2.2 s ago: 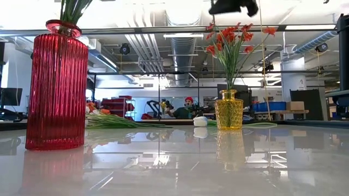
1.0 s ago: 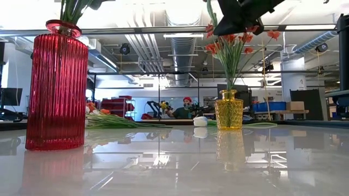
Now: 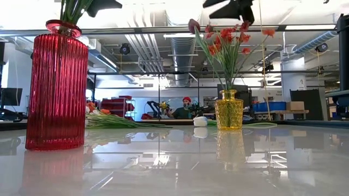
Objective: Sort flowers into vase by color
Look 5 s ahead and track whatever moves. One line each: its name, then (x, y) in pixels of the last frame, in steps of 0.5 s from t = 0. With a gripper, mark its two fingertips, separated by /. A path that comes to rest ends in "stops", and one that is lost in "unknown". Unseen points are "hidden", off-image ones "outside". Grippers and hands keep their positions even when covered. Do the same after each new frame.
white tulip: (230, 124) (230, 124) (230, 124) (230, 124) (230, 124) (230, 124) (230, 124) (230, 124) (230, 124) (230, 124) (231, 88)
robot's left gripper: (122, 5)/outside (126, 11)/(124, 2) (124, 15)/(125, 7) (122, 15)/(123, 7) (112, 8)/outside (107, 2)/outside (107, 2)/outside (107, 3)/outside (107, 3)/outside (107, 3)/outside (118, 1)/outside
robot's right gripper: (205, 8)/(210, 18) outside (227, 25)/(231, 26) (244, 65)/(247, 66) (243, 88)/(246, 90) (243, 100)/(244, 102) (241, 109)/(241, 110) (237, 116)/(237, 117) (234, 128)/(234, 128) (233, 127)/(233, 127) (230, 94)/(230, 94)

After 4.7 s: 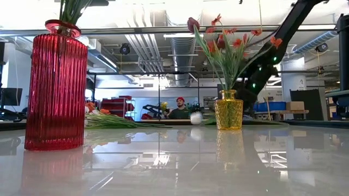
white tulip: (230, 120) (232, 66) (236, 35) hidden hidden hidden hidden hidden hidden hidden hidden
robot's left gripper: (109, 3)/outside outside outside outside outside outside outside outside outside outside outside
robot's right gripper: (232, 119)/(232, 119) (230, 73)/(230, 73) (231, 46)/(231, 46) (226, 6)/(226, 6) outside outside outside outside outside outside outside

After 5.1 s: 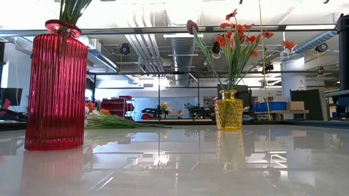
robot's right gripper: outside outside outside outside outside outside outside outside outside outside/(159, 1) (112, 16)/(131, 45)

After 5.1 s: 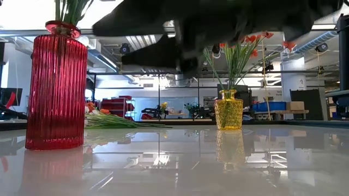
white tulip: (58, 2) (58, 3) (57, 4) (57, 6) (55, 9) (54, 12) (53, 14) (53, 15) (53, 15) (54, 16) (54, 18)
robot's right gripper: (102, 22)/(125, 52) (68, 36)/(100, 62) (56, 38)/(89, 65) (43, 57)/(69, 72) (43, 59)/(69, 74) (43, 60)/(69, 74) (43, 60)/(69, 74) (43, 60)/(70, 74) stops

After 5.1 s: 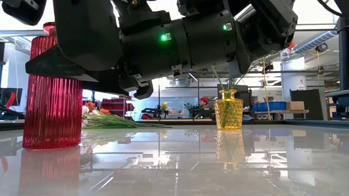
robot's left gripper: outside outside outside outside outside outside outside (114, 18)/(113, 16) (107, 70)/(105, 69) (112, 100)/(108, 98) (117, 113)/(112, 114)
robot's right gripper: (44, 62)/(70, 76) (41, 67)/(73, 82) (40, 63)/(74, 81) (79, 53)/(106, 72) outside outside outside outside outside stops

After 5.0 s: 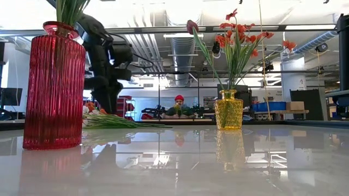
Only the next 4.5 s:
white flower bunch: (112, 121) (111, 121) (111, 121) (110, 119) (108, 92) (112, 48) (121, 14) (117, 8) (114, 3) (115, 4)
robot's left gripper: (117, 113)/(112, 114) (114, 118)/(109, 118) (109, 133)/(104, 134) (108, 124)/(107, 124) (116, 93)/(116, 93) (126, 39)/(126, 39) (130, 0)/(130, 0) (129, 6)/(129, 6) outside (127, 1)/(127, 1)
robot's right gripper: outside outside outside outside outside outside outside outside outside (148, 3)/outside

